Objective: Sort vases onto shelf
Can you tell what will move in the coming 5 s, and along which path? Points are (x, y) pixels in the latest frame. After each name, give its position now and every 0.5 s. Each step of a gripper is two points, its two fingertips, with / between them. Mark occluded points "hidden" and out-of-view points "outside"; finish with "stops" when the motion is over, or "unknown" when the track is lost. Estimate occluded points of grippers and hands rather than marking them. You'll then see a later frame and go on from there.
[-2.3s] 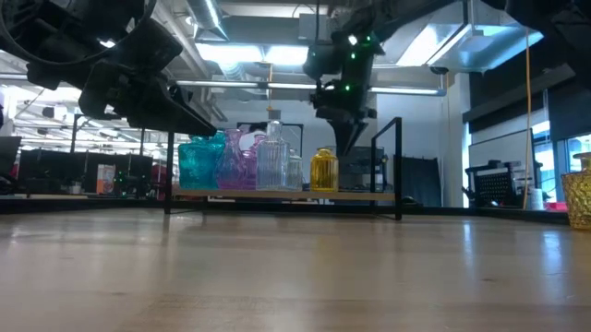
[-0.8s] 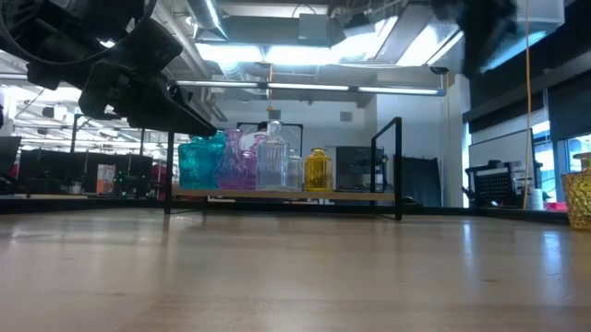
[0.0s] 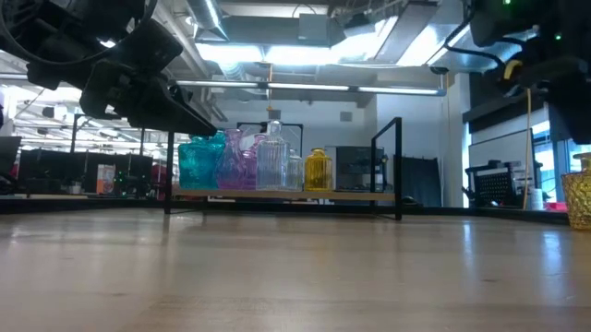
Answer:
wide textured yellow vase: (584, 192) (584, 192) (585, 192) (587, 192) (583, 191) (532, 181) (428, 154) (350, 126) (326, 153) (318, 166) (316, 166)
robot's right gripper: (581, 143)/(587, 142) (589, 154)/outside (587, 156)/outside outside outside (534, 147)/(535, 147) (446, 131)/(446, 131) (358, 98)/(358, 97) (329, 136)/(328, 135) (327, 144)/(327, 144) (323, 146)/(323, 140)

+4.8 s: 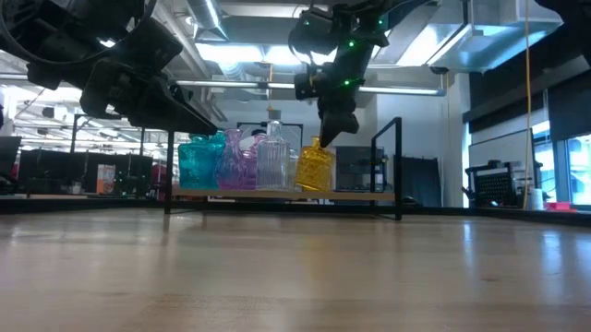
robot's left gripper: (216, 131)/(209, 131) (216, 131)/(209, 131) (215, 131)/(208, 131) (209, 123)/(200, 123) (195, 120)/(183, 116) (179, 138)/(164, 135) (181, 160)/(167, 158) stops
robot's right gripper: (323, 144)/(323, 142) (321, 143)/(321, 137) (339, 115)/(339, 111) (494, 44)/(483, 54) outside outside outside outside outside outside outside

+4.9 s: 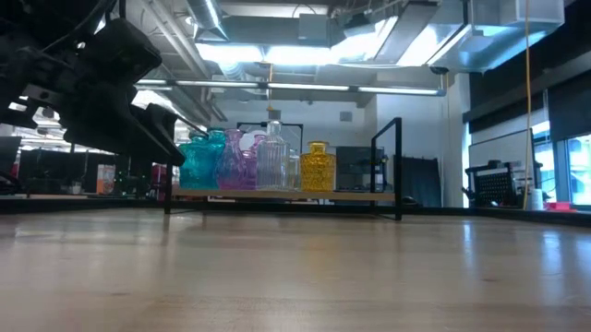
tall tapered yellow vase: hidden (457, 160) (395, 147) (329, 127) (324, 143) (321, 150) (318, 158) (315, 162) stops
robot's left gripper: (181, 161)/(167, 159) (181, 161)/(167, 159) (181, 161)/(167, 159) (184, 161)/(171, 159) (189, 161)/(178, 159) (194, 162)/(184, 161) (194, 162)/(184, 161) (193, 162)/(184, 161) (197, 159)/(188, 158) (199, 100)/(199, 100) (172, 95)/(172, 95)
robot's right gripper: outside (541, 107)/(541, 107) (398, 124)/(398, 124) (340, 97)/(340, 97) (333, 113)/(333, 113) (327, 132)/(327, 132) (323, 134)/(323, 134) (315, 129)/(316, 128) (319, 100)/(319, 101) (367, 73)/(366, 74) (424, 73)/(424, 74)

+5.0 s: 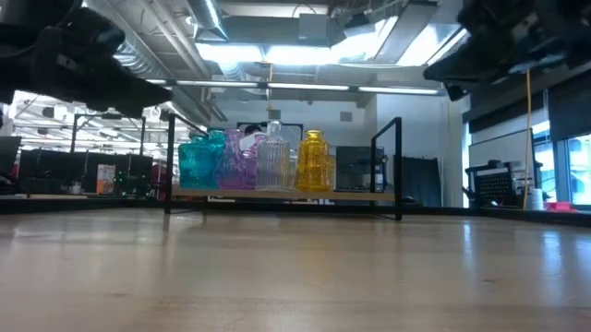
robot's left gripper: (172, 95)/(172, 95) (167, 76)/(167, 76) (159, 88)/(159, 88) (150, 79)/(150, 79) stops
robot's right gripper: (424, 73)/(424, 74) (447, 72)/(447, 72) (456, 92)/(456, 92) (452, 107)/(452, 107) (455, 118)/(455, 118) stops

